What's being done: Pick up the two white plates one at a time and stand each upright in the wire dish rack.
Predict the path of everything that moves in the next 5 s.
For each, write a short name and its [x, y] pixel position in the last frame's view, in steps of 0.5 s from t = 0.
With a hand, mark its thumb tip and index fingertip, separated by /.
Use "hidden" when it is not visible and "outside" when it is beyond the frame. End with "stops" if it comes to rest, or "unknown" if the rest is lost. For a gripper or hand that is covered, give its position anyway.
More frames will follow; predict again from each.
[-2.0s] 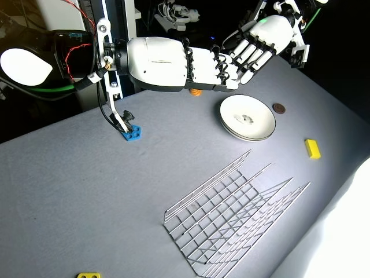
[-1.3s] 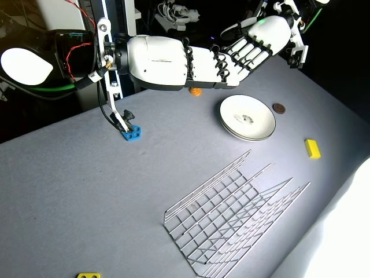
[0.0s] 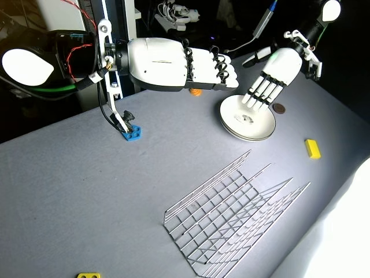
white plate with dark rim: [247, 116] [247, 116] [247, 116] [246, 117] [242, 117] [239, 117] stops
left robot hand: [188, 73]/[230, 60] [186, 69]/[233, 54] [186, 80]/[232, 66] [178, 89]/[223, 74] [172, 100]/[222, 87] [176, 116]/[229, 99] [195, 138]/[240, 108] [211, 139]/[248, 109] [224, 139]/[260, 111] [226, 138]/[250, 117] [225, 138]/[240, 119]
right robot hand: [243, 65]/[243, 103] [244, 68]/[244, 104] [245, 70]/[244, 107] [242, 71]/[241, 108] [234, 74]/[233, 109] [228, 77]/[227, 111] stops

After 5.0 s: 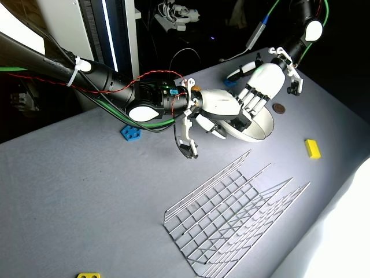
white plate with dark rim: [238, 117] [238, 117] [239, 115] [237, 112] [237, 107] [237, 102] [242, 101] [248, 100] [258, 99] [259, 107] [259, 115]
left robot hand: [225, 138]/[240, 119] [224, 137]/[239, 118] [224, 131]/[240, 114] [224, 119]/[241, 108] [226, 104]/[243, 99] [229, 94]/[245, 92] [234, 89]/[250, 88] [240, 85]/[257, 85] [248, 82]/[268, 83] [247, 91]/[269, 91] [246, 100]/[270, 100]
right robot hand: [227, 79]/[229, 112] [229, 78]/[232, 110] [237, 71]/[243, 103] [245, 59]/[252, 96] [249, 56]/[260, 92] [256, 54]/[264, 93] [262, 54]/[266, 95] [263, 55]/[267, 97] stops

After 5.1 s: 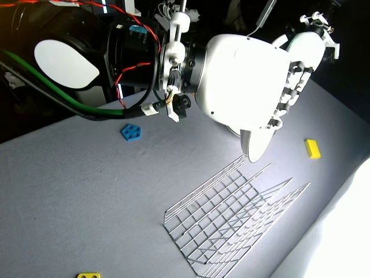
white plate with dark rim: [259, 117] [259, 135] [260, 153] [260, 170] [256, 184] [246, 197] [243, 200] [240, 200] [235, 200] [230, 200] [236, 212]
wire dish rack: [232, 217] [232, 217] [232, 217] [232, 217] [232, 217] [232, 217] [232, 217] [232, 217] [230, 212] [228, 207] [232, 212]
left robot hand: [246, 101]/[270, 101] [245, 117]/[271, 121] [244, 132]/[271, 140] [242, 148]/[271, 158] [238, 162]/[267, 174] [230, 176]/[260, 189] [226, 180]/[255, 193] [224, 182]/[252, 193] [222, 181]/[250, 194] [220, 180]/[247, 195] [225, 192]/[253, 209]
right robot hand: [263, 55]/[268, 98] [258, 61]/[264, 101] [253, 67]/[260, 104] [249, 72]/[257, 107] [250, 76]/[258, 112] [251, 78]/[261, 114] [252, 79]/[261, 115] stops

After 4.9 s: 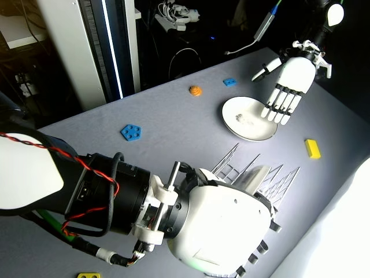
white plate with dark rim: [235, 210] [237, 221] [233, 224] [236, 222] stops
white plate with dark rim: [250, 119] [250, 119] [250, 119] [250, 119] [250, 119] [250, 119] [250, 119] [250, 119] [254, 119] [257, 118] [258, 117]
wire dish rack: [231, 211] [235, 215] [236, 217] stops
left robot hand: [225, 190]/[253, 207] [228, 201]/[253, 220] [225, 203]/[251, 223] [234, 200]/[264, 228] [235, 195]/[275, 224] [240, 178]/[293, 209] [246, 155]/[306, 168] [244, 116]/[310, 107] [229, 115]/[288, 100] [231, 112]/[273, 101] [236, 116]/[269, 106]

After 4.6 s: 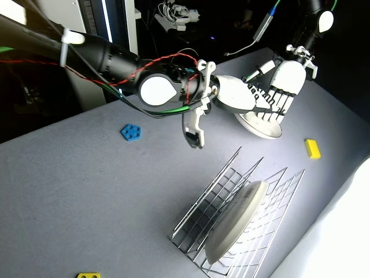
white plate with dark rim: [257, 118] [258, 117] [259, 117] [259, 117] [258, 117] [254, 117] [250, 118] [250, 120] [246, 116] [249, 109] [253, 105]
left robot hand: [232, 111]/[271, 101] [237, 117]/[269, 107] [241, 123]/[267, 114] [242, 126]/[262, 114] [240, 127]/[258, 114] [233, 125]/[254, 114] [226, 123]/[249, 114] [229, 119]/[250, 113] [232, 107]/[253, 106] [238, 96]/[257, 97] [242, 90]/[262, 92]
right robot hand: [245, 81]/[259, 117] [245, 81]/[259, 117] [246, 81]/[260, 117] [246, 81]/[260, 117] [246, 80]/[260, 117] [248, 78]/[261, 117] [250, 77]/[261, 116] [254, 75]/[267, 115] [257, 74]/[268, 115] stops

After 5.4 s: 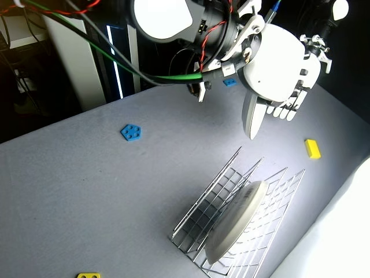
white plate with dark rim: [257, 102] [258, 105] [260, 108] [261, 110] [262, 109] [264, 107] [265, 106] [266, 105] [269, 101] [266, 103] [261, 108]
left robot hand: [246, 87]/[267, 89] [247, 89]/[269, 91] [248, 91]/[271, 94] [249, 93]/[273, 95] [250, 91]/[274, 94] [252, 90]/[275, 92] [253, 88]/[276, 90] [254, 86]/[277, 88] [257, 81]/[280, 84] [254, 84]/[278, 87] [249, 90]/[272, 93]

